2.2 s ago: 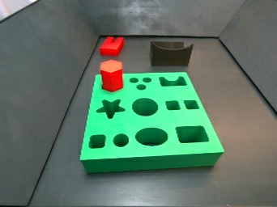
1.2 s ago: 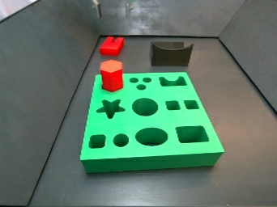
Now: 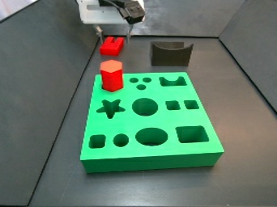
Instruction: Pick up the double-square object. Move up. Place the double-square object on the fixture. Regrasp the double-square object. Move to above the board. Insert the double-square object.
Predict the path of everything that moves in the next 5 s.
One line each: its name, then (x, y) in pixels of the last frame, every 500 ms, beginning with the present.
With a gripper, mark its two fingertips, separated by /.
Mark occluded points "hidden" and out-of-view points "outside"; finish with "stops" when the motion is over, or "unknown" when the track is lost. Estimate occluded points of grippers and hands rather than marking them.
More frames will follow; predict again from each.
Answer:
red double-square object: (112, 46) (111, 46) (109, 47) (109, 47) (108, 47) (108, 47) (108, 41) (107, 30) (106, 18) (106, 9) (106, 0)
gripper: (128, 44)/(105, 44) (124, 47)/(102, 46) (118, 50)/(96, 49) (114, 52)/(101, 51) (112, 52)/(102, 51) (112, 52)/(102, 52) (112, 45)/(101, 45) (111, 34)/(100, 34) (110, 22)/(99, 22) (109, 9)/(97, 9) outside

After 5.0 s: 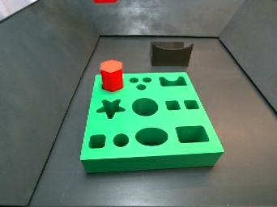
red double-square object: (106, 0) hidden hidden hidden hidden (172, 7) (172, 21) (171, 37) (171, 47) stops
gripper: outside outside outside outside (166, 4)/(152, 5) (181, 6)/(167, 6) (181, 19)/(169, 19) (179, 44)/(167, 43) (179, 45)/(167, 44) (187, 43)/(161, 42) (193, 21)/(164, 20)

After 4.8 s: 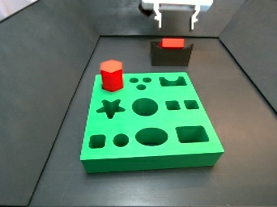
gripper: (190, 32)/(163, 31) (195, 10)/(165, 9) (199, 2)/outside (198, 2)/outside (196, 2)/outside outside outside outside outside (185, 19)/(157, 19) (183, 35)/(157, 35)

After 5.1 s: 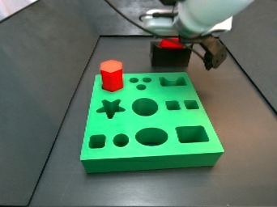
red double-square object: (171, 48) (171, 48) (171, 44) (172, 26) (176, 9) (174, 0) hidden hidden hidden hidden (141, 0)
gripper: (182, 39)/(157, 38) (182, 46)/(157, 46) (175, 47)/(164, 46) (178, 29)/(167, 28) (183, 8)/(171, 6) outside outside outside outside outside outside

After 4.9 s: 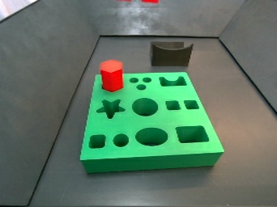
red double-square object: (138, 0) (151, 2) (164, 15) (174, 32) (182, 46) (187, 58) (192, 70) (187, 80) (188, 82) (179, 89) (172, 94)
green shape board: (149, 121) (149, 121) (149, 121) (149, 121) (149, 121) (149, 121) (149, 121) (149, 121) (149, 121) (142, 121) (135, 120)
red hexagonal peg: (112, 77) (112, 77) (112, 77) (112, 77) (112, 77) (112, 77) (112, 77) (112, 77) (112, 77) (106, 76) (102, 76)
gripper: outside outside (180, 6)/(154, 7) (185, 35)/(161, 37) (193, 47)/(170, 49) (201, 57)/(179, 59) (201, 72)/(179, 75) (191, 81)/(171, 83) (196, 82)/(176, 84) (188, 84)/(169, 86) (179, 94)/(161, 96)

